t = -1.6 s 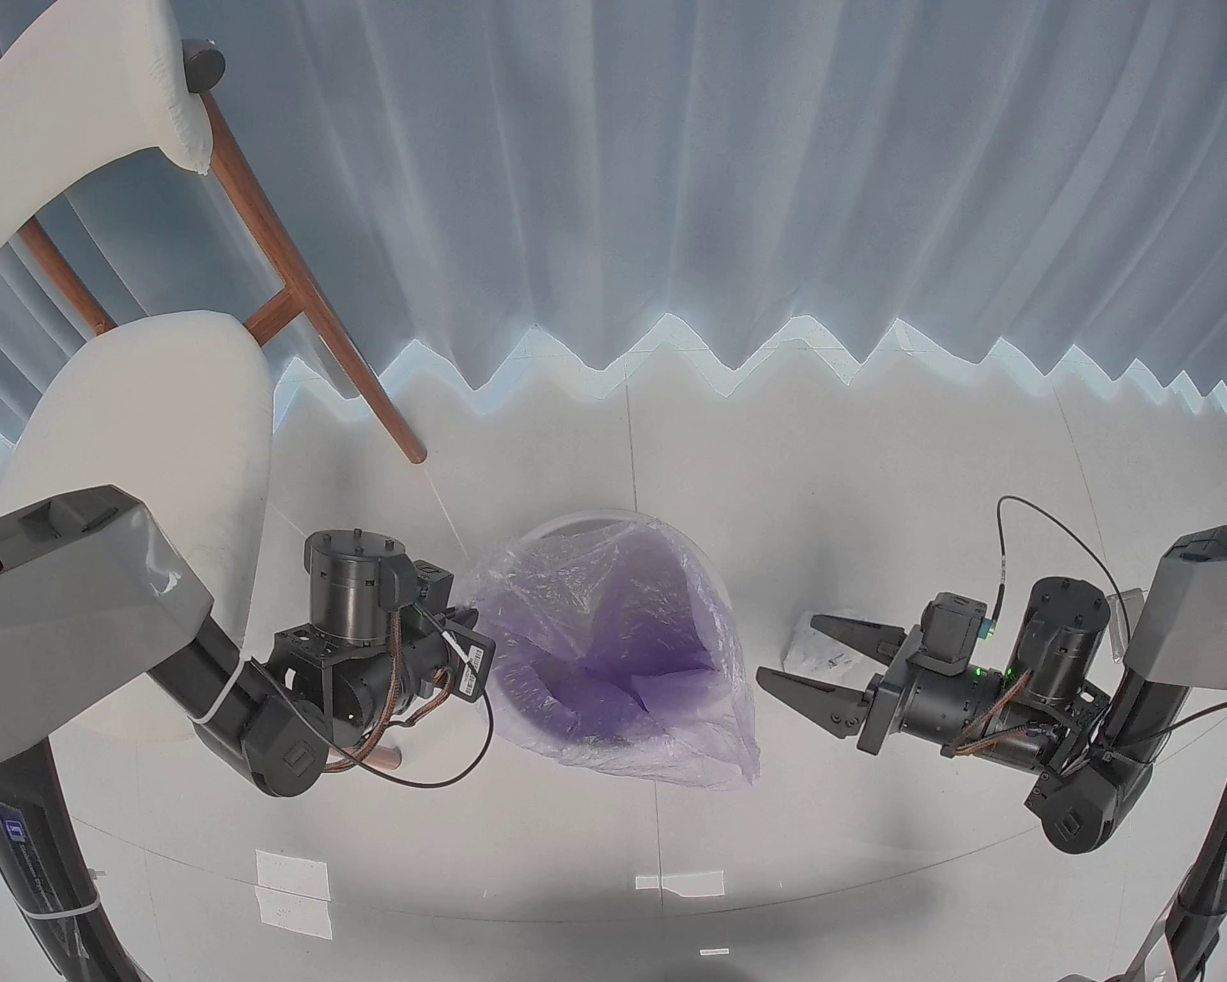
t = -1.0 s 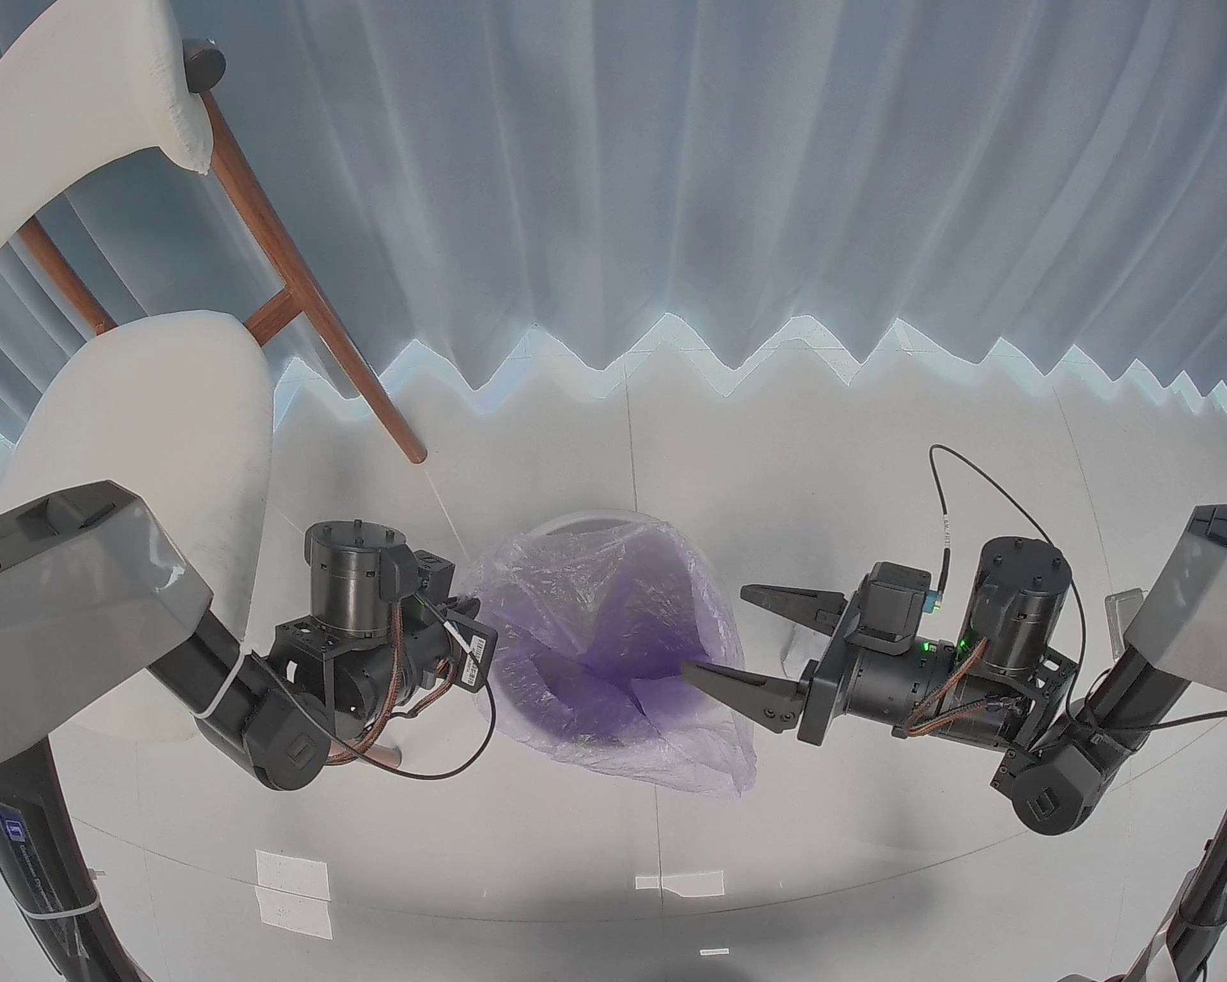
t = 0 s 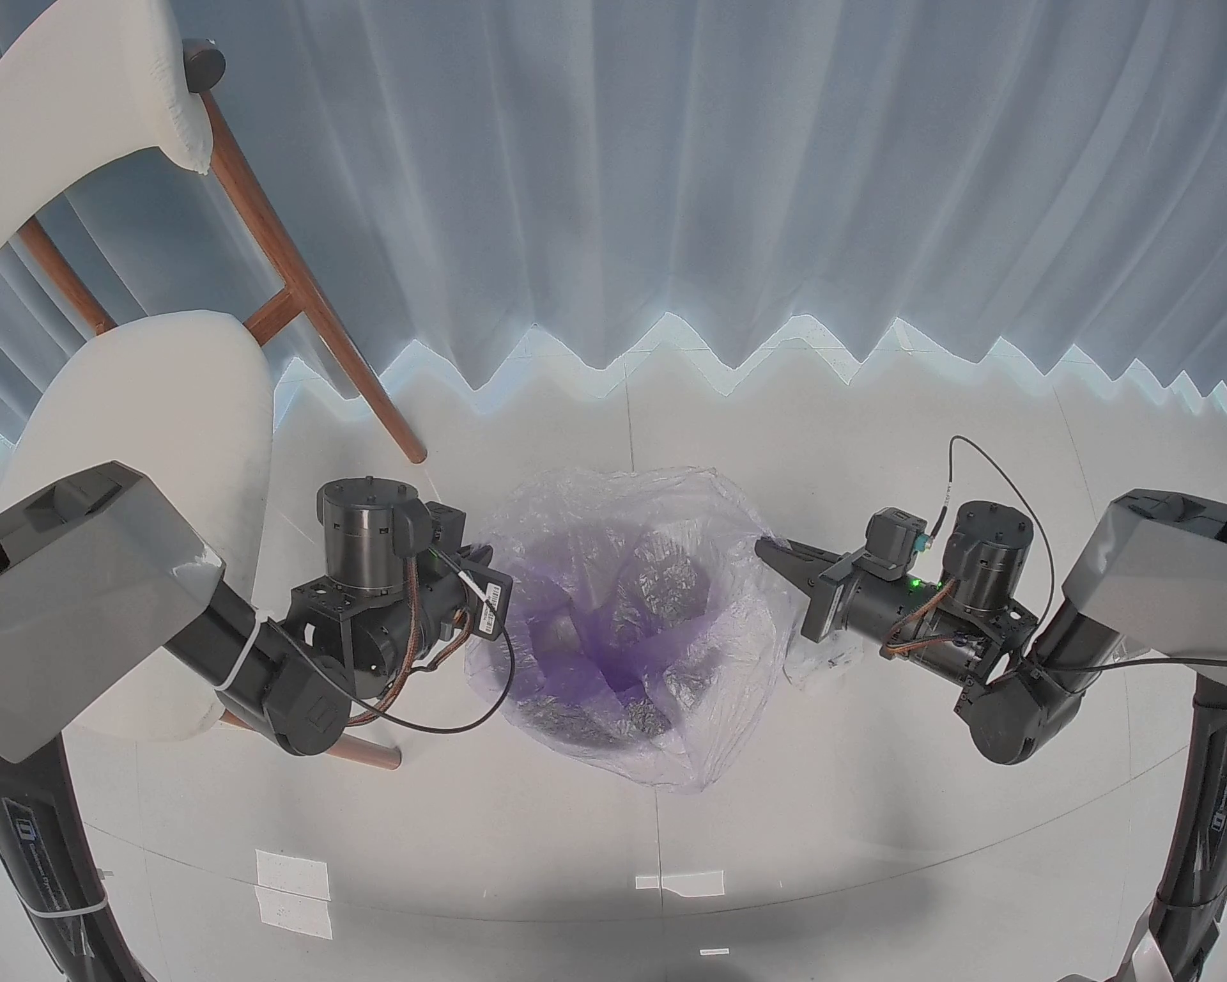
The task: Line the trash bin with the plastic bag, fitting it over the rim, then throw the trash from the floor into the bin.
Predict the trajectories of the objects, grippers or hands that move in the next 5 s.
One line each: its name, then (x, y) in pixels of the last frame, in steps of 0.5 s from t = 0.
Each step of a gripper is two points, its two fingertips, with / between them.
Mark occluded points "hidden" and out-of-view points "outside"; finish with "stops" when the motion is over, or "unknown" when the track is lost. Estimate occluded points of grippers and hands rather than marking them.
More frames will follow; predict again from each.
purple plastic bag: (625, 625) (625, 625) (625, 624) (625, 623) (618, 621) (613, 613) (609, 611) stops
robot's left gripper: (481, 552)/(486, 554) (483, 535)/(487, 536) (473, 533)/(478, 534) (465, 539)/(470, 540) (466, 540)/(470, 541) (472, 534)/(477, 535) (453, 517)/(458, 517) (455, 517)/(459, 517) (458, 529)/(463, 529) (415, 491)/(508, 488) (406, 461)/(506, 453)
robot's right gripper: (759, 554)/(762, 552) (745, 541)/(748, 540) (763, 514)/(766, 513) (765, 536)/(769, 536) (741, 526)/(744, 526) (745, 501)/(747, 502) (742, 499)/(745, 501) (737, 517)/(740, 519) (740, 542)/(743, 543) stops

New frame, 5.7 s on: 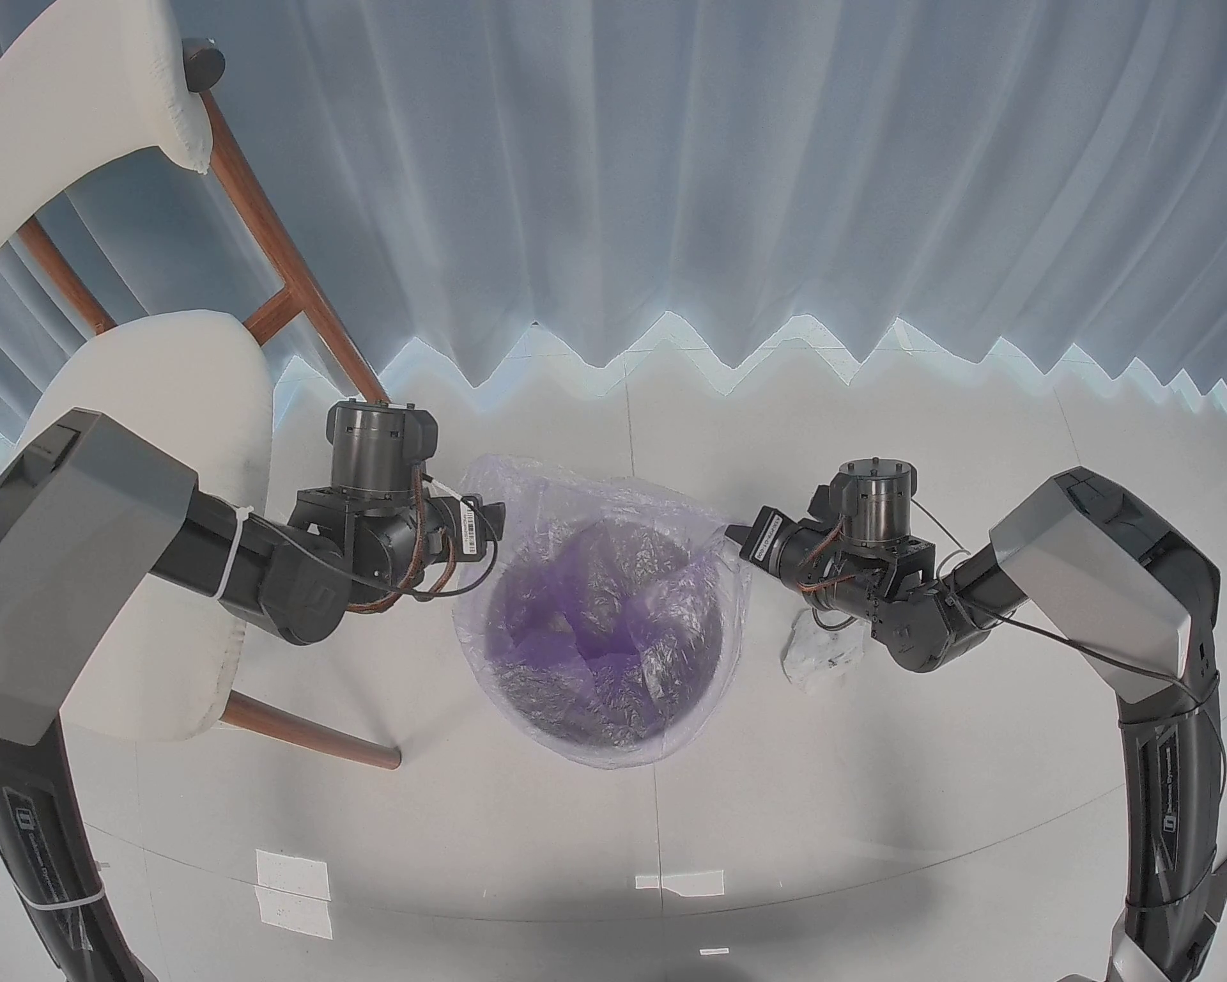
robot's left gripper: (400, 516)/(496, 513) (463, 489)/(565, 484) (516, 497)/(609, 467) (511, 472)/(593, 428) (548, 486)/(563, 479) (547, 489)/(551, 487) (522, 503)/(526, 501) (523, 515)/(526, 513) (518, 480)/(522, 478) (522, 472)/(526, 470) (519, 434)/(523, 432)
robot's right gripper: (729, 537)/(733, 539) (729, 535)/(732, 537) (731, 524)/(734, 526) (734, 520)/(738, 522) (736, 517)/(739, 519) (739, 513)/(742, 515) (742, 508)/(746, 510) (739, 545)/(742, 548) (733, 573)/(736, 575) (737, 600)/(740, 602) (734, 598)/(765, 618)

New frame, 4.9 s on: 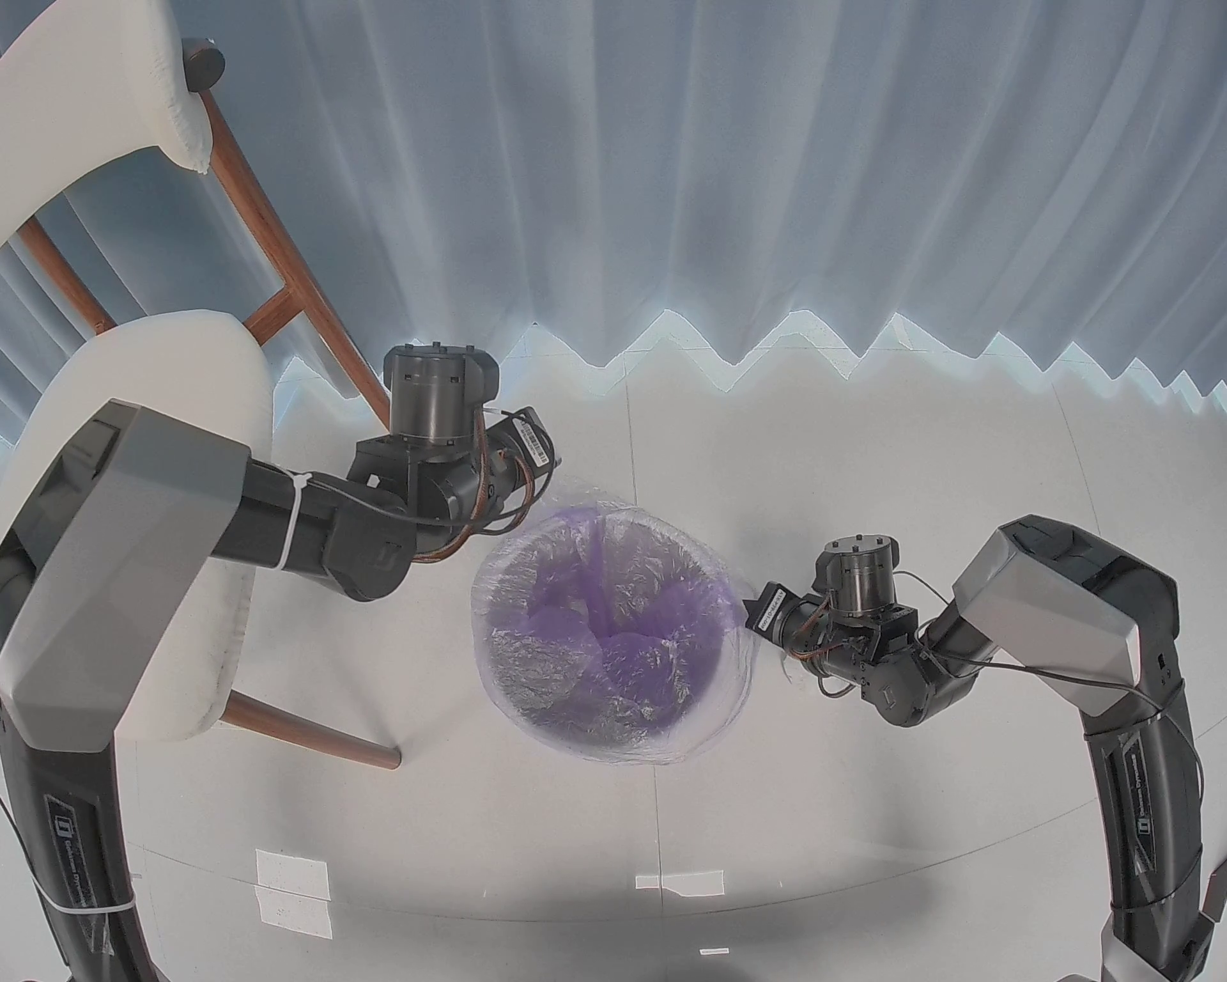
robot's left gripper: (521, 447)/(525, 445) (509, 399)/(513, 396) (473, 579)/(478, 577) (439, 685)/(442, 681) (443, 627)/(444, 622) (513, 726)/(515, 723) (477, 792)/(534, 742) (480, 806)/(540, 757) (511, 771)/(571, 722) (518, 779)/(580, 732) (511, 753)/(560, 709)
robot's right gripper: (742, 611)/(752, 617) (766, 597)/(816, 641) (788, 663)/(835, 709) (711, 752)/(768, 789) (644, 772)/(708, 812) (634, 755)/(696, 798) (633, 739)/(693, 783) (655, 750)/(659, 753) (663, 773)/(667, 775) (623, 812)/(627, 814) (621, 814)/(625, 816)

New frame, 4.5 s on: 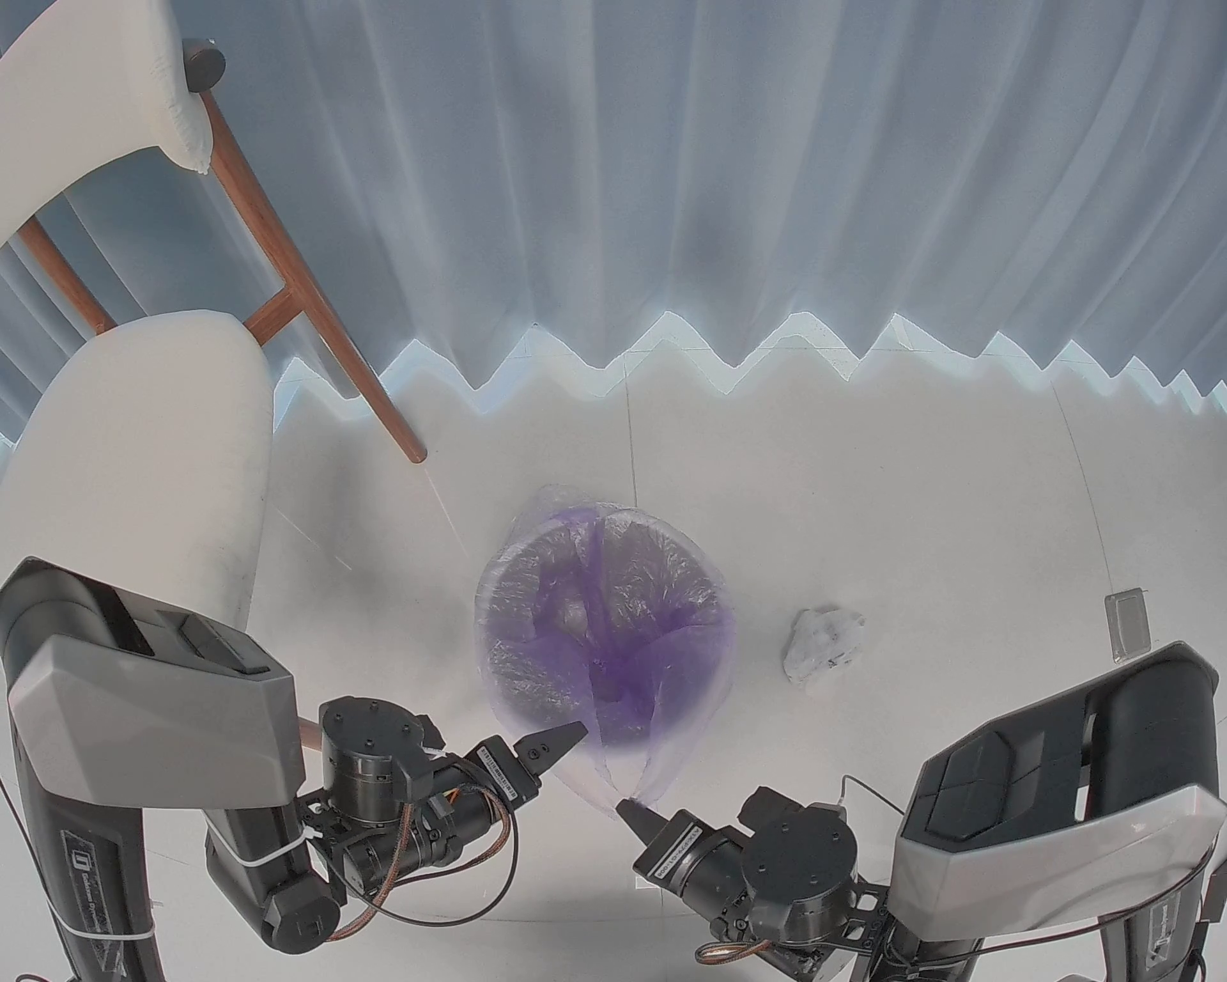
purple plastic bag: (606, 641) (604, 642) (604, 646) (604, 652) (598, 656) (598, 656) (598, 656) (598, 656) (598, 656) (597, 656) (582, 658)
robot's left gripper: (518, 779)/(580, 732) (511, 753)/(560, 709) (519, 741)/(522, 738) (502, 754)/(505, 752) (504, 787)/(508, 786) (496, 782)/(500, 781) (486, 773)/(490, 771) (447, 815)/(451, 814) (434, 759)/(438, 758) stops
robot's right gripper: (623, 812)/(627, 814) (621, 814)/(625, 816) (625, 818)/(629, 820) (638, 821)/(642, 822) (659, 808)/(664, 809) (664, 812)/(668, 812) (661, 797)/(666, 798) (662, 798)/(667, 799) (611, 781)/(688, 798) (630, 805)/(702, 831) (630, 808)/(704, 833)

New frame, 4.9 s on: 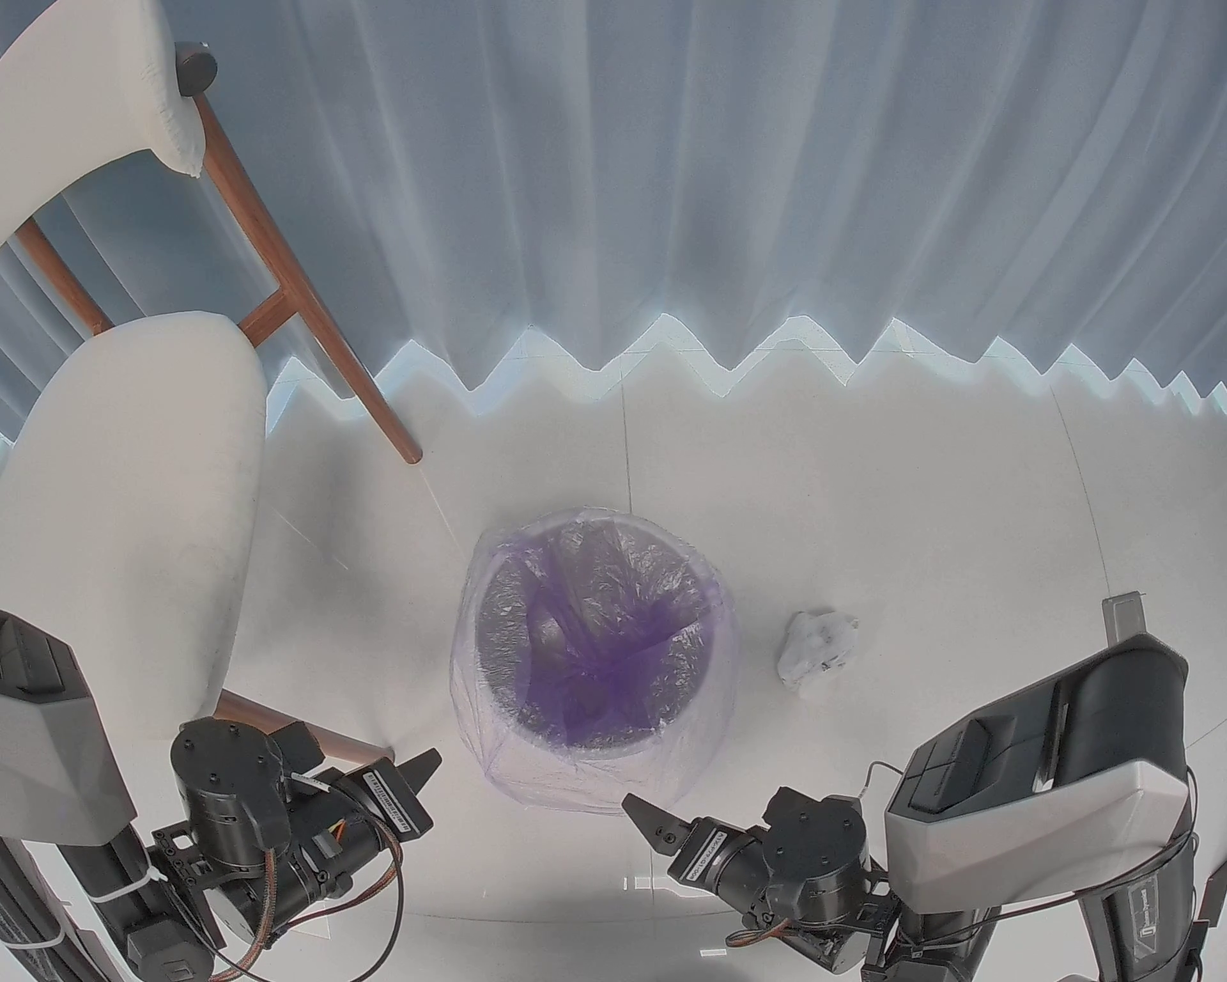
purple plastic bag: (591, 658) (547, 661) (504, 663) (470, 665) (470, 663) (470, 662) (470, 662) (470, 662) (470, 662) (465, 657) (441, 632)
robot's left gripper: (431, 761)/(435, 759) (402, 744)/(406, 742) (306, 709)/(310, 707) (194, 683)/(197, 681) (216, 809)/(218, 807) (223, 810)/(254, 770) (313, 813)/(358, 791) (308, 775)/(359, 727) (293, 731)/(341, 676) (318, 749)/(365, 726) (280, 728)/(330, 705)
robot's right gripper: (630, 807)/(703, 833) (633, 814)/(707, 838) (629, 824)/(704, 846) (629, 818)/(704, 838) (695, 789)/(768, 801) (748, 747)/(821, 756) (744, 749)/(818, 757) (741, 755)/(816, 762) (742, 758)/(817, 764) (735, 740)/(811, 745) (724, 678)/(791, 699)

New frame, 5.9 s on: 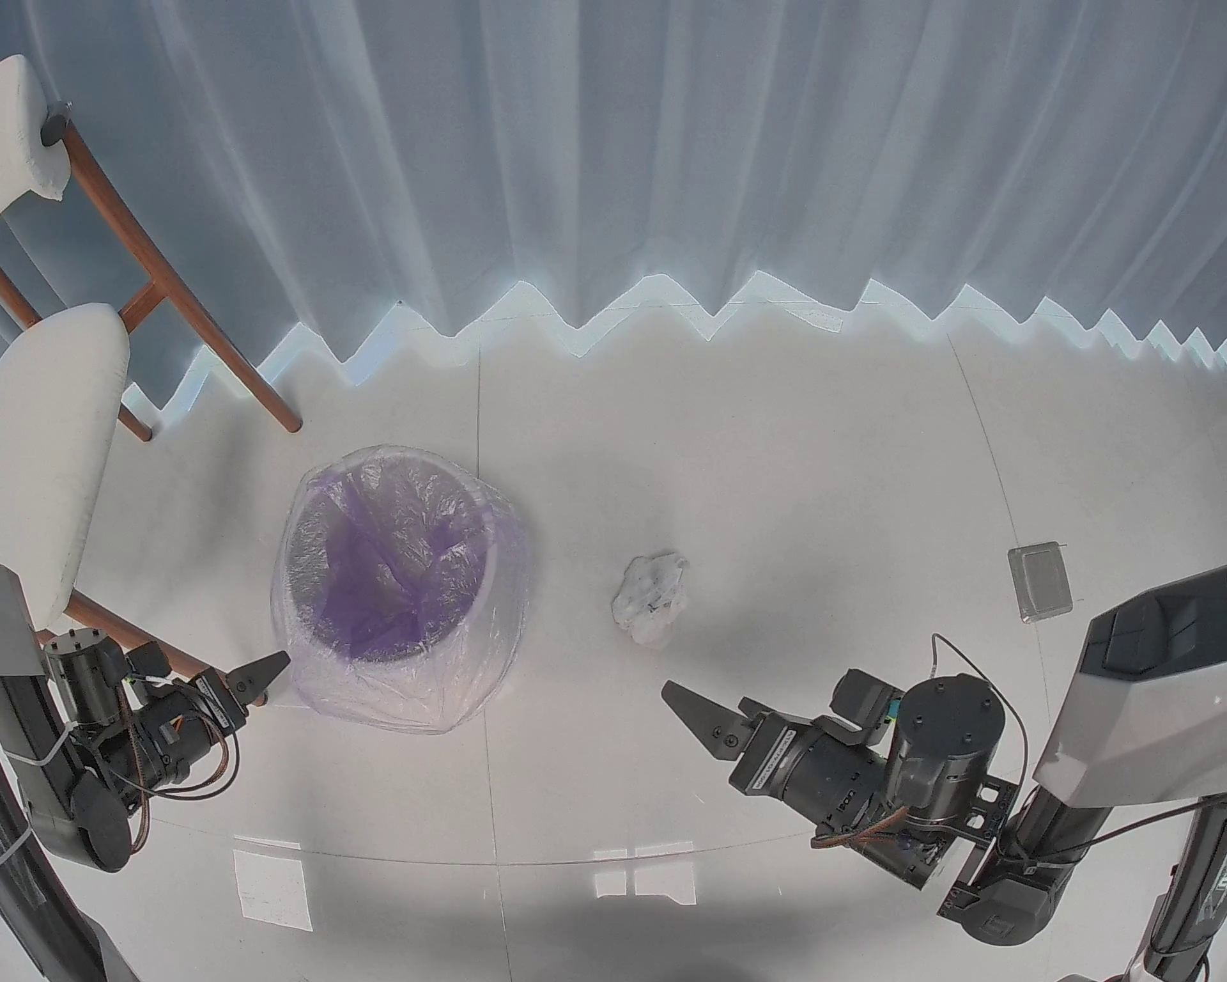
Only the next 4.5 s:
robot's left gripper: (235, 694)/(283, 661) (226, 707)/(272, 679) (258, 698)/(299, 675) (280, 673)/(317, 647) (295, 661)/(296, 660) (288, 673)/(290, 672) (301, 682)/(302, 681) (292, 697)/(328, 668) (262, 726)/(304, 690) (203, 584)/(236, 560)
robot's right gripper: (667, 698)/(740, 714) (632, 736)/(711, 743) (629, 743)/(711, 746) (636, 746)/(718, 746) (640, 749)/(722, 748) (636, 751)/(719, 750) (636, 753)/(718, 752) (636, 754)/(718, 752) (637, 753)/(719, 752) (645, 757)/(727, 756)

